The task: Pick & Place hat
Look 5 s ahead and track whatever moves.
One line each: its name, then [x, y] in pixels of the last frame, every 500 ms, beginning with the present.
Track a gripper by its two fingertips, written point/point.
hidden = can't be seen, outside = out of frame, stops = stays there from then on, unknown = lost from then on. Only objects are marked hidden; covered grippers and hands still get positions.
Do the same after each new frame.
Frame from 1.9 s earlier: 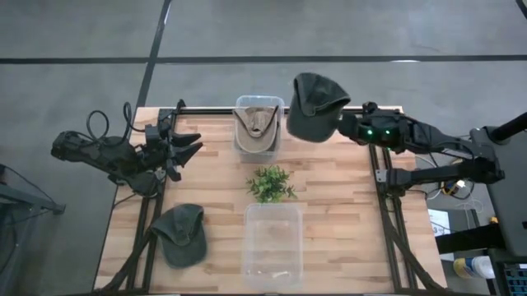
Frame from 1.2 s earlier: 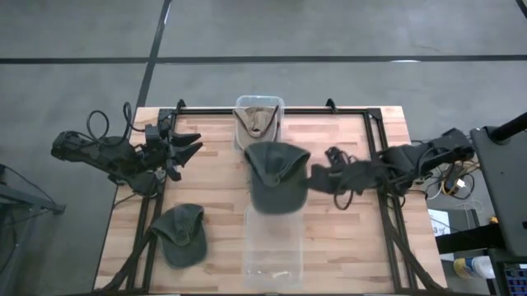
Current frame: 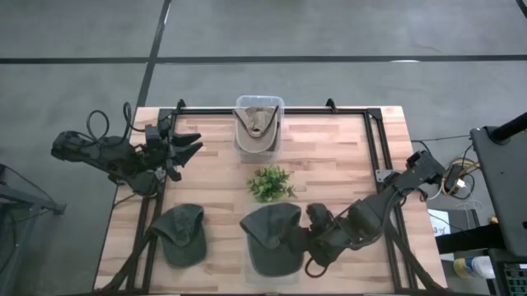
robot's left gripper: [198, 134]/[199, 141] [198, 134]/[200, 141] [203, 147]/[203, 154] [211, 173]/[210, 178] [206, 214]/[202, 223] [213, 221]/[207, 229] [209, 226]/[204, 233] [209, 228]/[203, 234] [206, 231]/[199, 237] [194, 230]/[194, 230] [193, 226]/[193, 227]
robot's right gripper: [297, 243]/[297, 243] [289, 245]/[298, 244] [278, 225]/[287, 218] [270, 214]/[277, 205] [269, 208]/[277, 200] stops

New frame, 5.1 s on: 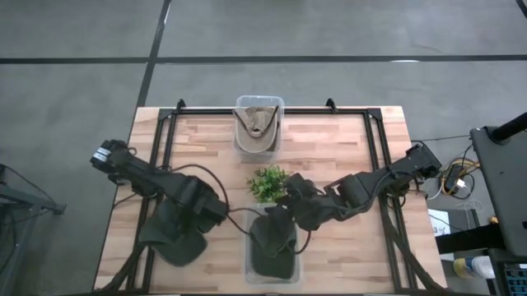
dark green cap: [174, 235] [196, 243] [199, 246] [203, 249] [207, 243] [211, 236] [209, 234] [208, 232] [209, 228] [217, 213] [224, 198]
robot's left gripper: [192, 223]/[192, 224] [208, 216]/[207, 216] [220, 213]/[220, 213] [213, 223]/[213, 223] [216, 209]/[216, 209] [218, 208]/[218, 208] [218, 208]/[218, 208] [217, 208]/[216, 208] [221, 196]/[219, 200] [213, 168]/[211, 177] [190, 116]/[192, 126]
robot's right gripper: [266, 210]/[275, 202] [254, 221]/[260, 213] [256, 226]/[261, 216] [271, 201]/[274, 190] [279, 241]/[282, 230] [240, 225]/[246, 216] [226, 222]/[234, 212] [229, 215]/[230, 214] [232, 213]/[232, 213] [234, 211]/[234, 211] [242, 198]/[242, 198]

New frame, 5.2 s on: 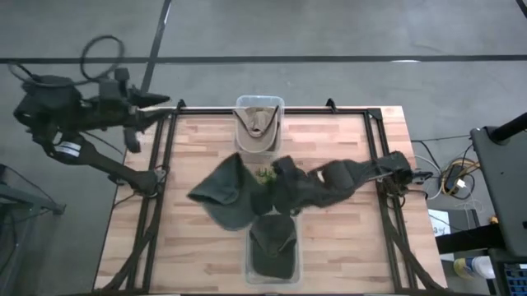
dark green cap: [227, 192] [250, 204] [257, 231] [263, 239] [269, 243] stops
robot's left gripper: [177, 103]/[179, 113] [172, 99]/[174, 110] [176, 100]/[178, 111] [192, 108]/[194, 119] [194, 108]/[196, 119] [196, 117]/[198, 127] [204, 158]/[204, 158] [183, 154]/[183, 154] [180, 155]/[180, 155] [189, 154]/[189, 154] [204, 161]/[204, 161]
robot's right gripper: [257, 189]/[257, 189] [281, 207]/[282, 207] [287, 236]/[287, 236] [291, 251]/[292, 250] [290, 254]/[298, 251] [275, 228]/[280, 224] [251, 188]/[251, 188] [223, 173]/[223, 173] [223, 160]/[223, 160] [290, 143]/[290, 143] [322, 151]/[322, 151]

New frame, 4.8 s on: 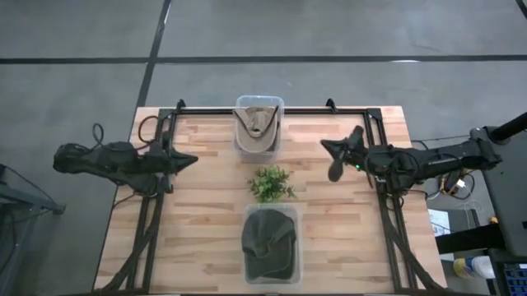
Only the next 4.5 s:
robot's left gripper: [202, 160]/[202, 160] [203, 164]/[203, 164] [201, 168]/[201, 168] [204, 173]/[204, 173] stops
robot's right gripper: [319, 142]/[319, 142] [325, 174]/[325, 174] [336, 173]/[336, 173] [334, 176]/[334, 176] stops

